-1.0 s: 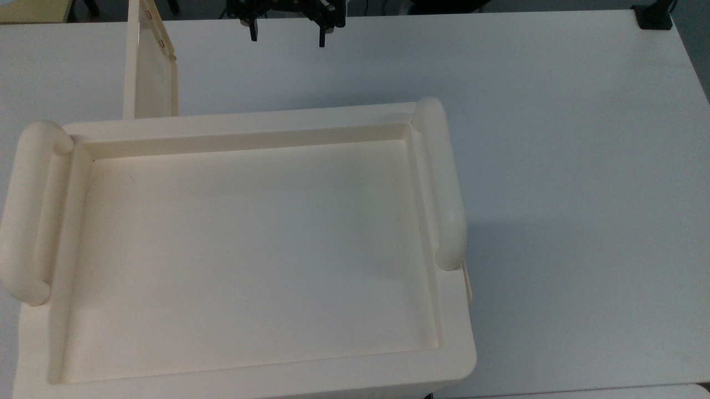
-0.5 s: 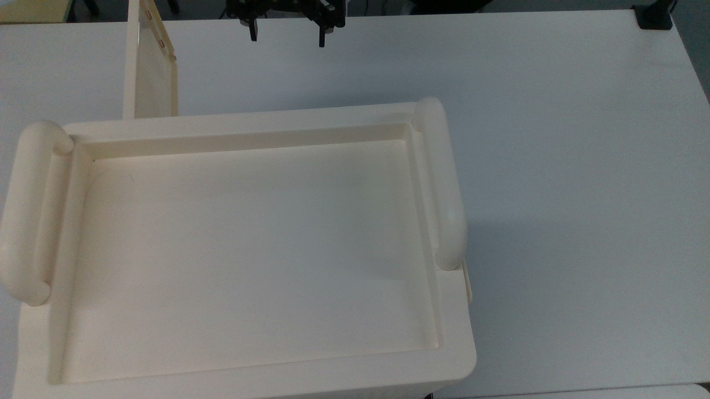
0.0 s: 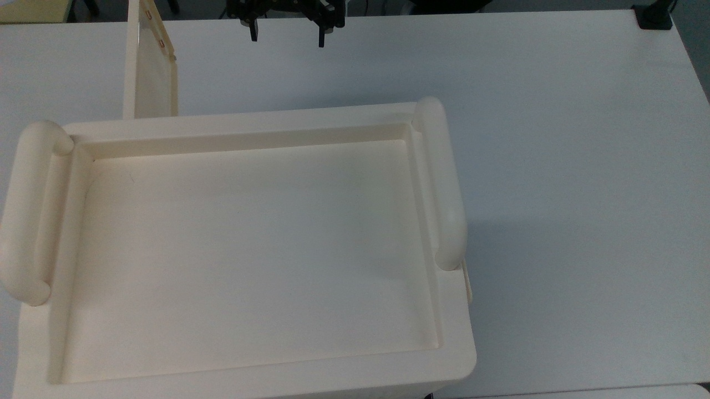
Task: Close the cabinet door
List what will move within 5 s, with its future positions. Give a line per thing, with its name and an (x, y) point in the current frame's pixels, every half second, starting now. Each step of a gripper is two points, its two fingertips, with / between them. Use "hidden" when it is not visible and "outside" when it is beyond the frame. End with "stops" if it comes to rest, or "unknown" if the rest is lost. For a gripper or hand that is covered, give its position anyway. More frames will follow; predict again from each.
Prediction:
cream cabinet door: (152, 84) (152, 84) (152, 84) (152, 84) (162, 86) (205, 93) (248, 124) hidden hidden hidden hidden
gripper: (259, 38)/(320, 43) (274, 45)/(306, 47) (288, 45)/(288, 45) outside outside (149, 19)/(149, 19) (212, 35)/(212, 35) (254, 111)/(254, 111) (253, 138)/(254, 138) (251, 154)/(251, 154) (254, 156)/(255, 156)

